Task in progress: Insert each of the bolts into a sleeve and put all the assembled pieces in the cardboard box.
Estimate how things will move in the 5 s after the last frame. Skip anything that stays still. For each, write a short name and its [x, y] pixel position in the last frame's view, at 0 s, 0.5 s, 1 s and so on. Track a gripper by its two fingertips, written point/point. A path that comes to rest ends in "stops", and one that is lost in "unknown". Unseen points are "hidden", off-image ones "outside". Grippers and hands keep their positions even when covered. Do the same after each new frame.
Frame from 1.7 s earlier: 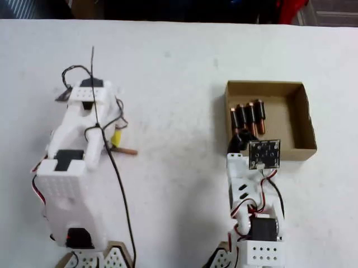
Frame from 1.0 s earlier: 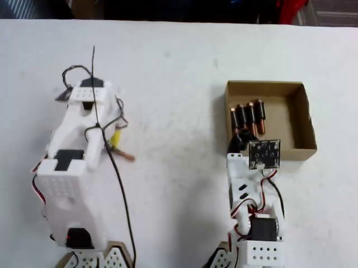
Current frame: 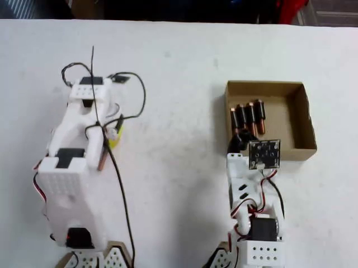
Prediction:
copper bolt: [105, 154] [105, 149] [106, 144] [107, 142] [106, 142] [104, 142] [101, 141] [113, 126] [121, 100] [141, 97] [147, 105]
black sleeve: [243, 138] [243, 138] [243, 138] [243, 138] [230, 138] [207, 138] [183, 142] [169, 145] [162, 144] stops
left gripper: [103, 146]/[110, 148] [104, 140]/[111, 143] [104, 135]/[113, 138] [105, 133]/[114, 136] [104, 133]/[113, 135] [102, 131]/[111, 133] [99, 128]/[109, 130] [110, 116]/[119, 117] [116, 96]/[127, 95] [136, 93]/[149, 93] [141, 101]/[156, 101]
right gripper: [236, 135]/[248, 133] [236, 135]/[248, 133] [236, 135]/[248, 133] [236, 135]/[248, 133] [222, 135]/[235, 133] [200, 136]/[212, 131] [176, 140]/[188, 134] [161, 144]/[173, 137] [155, 143]/[167, 136] stops

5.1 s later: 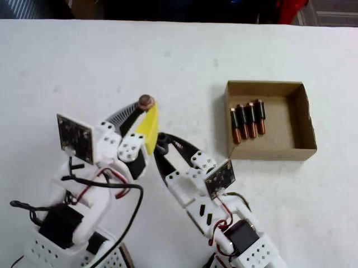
copper bolt: [147, 107] [152, 110] [156, 114] [156, 120] [159, 135] [160, 139] [161, 142] [161, 145] stops
left gripper: [142, 103]/[156, 103] [146, 107]/[161, 107] [150, 110]/[164, 111] [150, 116]/[163, 117] [150, 130]/[166, 132] [141, 122]/[168, 128] [132, 115]/[170, 123] [99, 106]/[127, 113] [58, 112]/[62, 113] [59, 136]/[63, 137] [67, 150]/[71, 150]

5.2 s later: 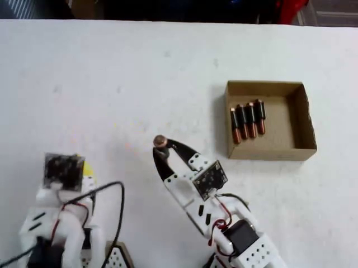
copper bolt: [162, 147] [170, 141] [171, 141] [177, 139] [213, 129] [234, 124] [252, 121] [270, 117] stops
black sleeve: [162, 149] [171, 143] [171, 143] [178, 141] [213, 132] [234, 125] [252, 118] [270, 111] stops
left gripper: [74, 155]/[78, 155] [87, 170]/[91, 171] [94, 179]/[98, 180] [93, 179]/[97, 180] [98, 180]/[102, 181] stops
right gripper: [154, 148]/[167, 141] [163, 142]/[176, 136] [163, 141]/[177, 135] [170, 140]/[183, 135] [205, 129]/[219, 125] [227, 123]/[240, 120] [246, 118]/[257, 116] [265, 113]/[275, 112] [271, 101]/[281, 101] [276, 90]/[288, 90] [288, 76]/[300, 77]

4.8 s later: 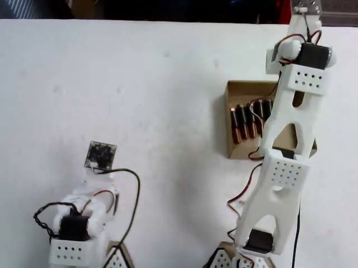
left gripper: [99, 180]/[103, 181] [99, 180]/[103, 181] [99, 180]/[103, 181] [99, 180]/[103, 181] [99, 180]/[103, 181] [99, 180]/[103, 181] [92, 179]/[96, 180] stops
right gripper: [279, 83]/[292, 84] [300, 65]/[313, 66] [322, 47]/[334, 48] [343, 30]/[355, 31] [335, 61]/[346, 62] [327, 93]/[337, 93] [289, 110]/[296, 112] [267, 116]/[273, 116] [228, 132]/[234, 131] [237, 128]/[243, 127] [249, 138]/[256, 137]

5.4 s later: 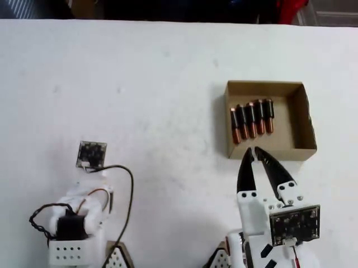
right gripper: [249, 147]/[256, 146] [255, 160]/[262, 159] [238, 142]/[245, 141] [228, 149]/[234, 147] [225, 163]/[231, 161] [231, 172]/[237, 171] [232, 181]/[238, 180] [233, 182]/[239, 181] stops

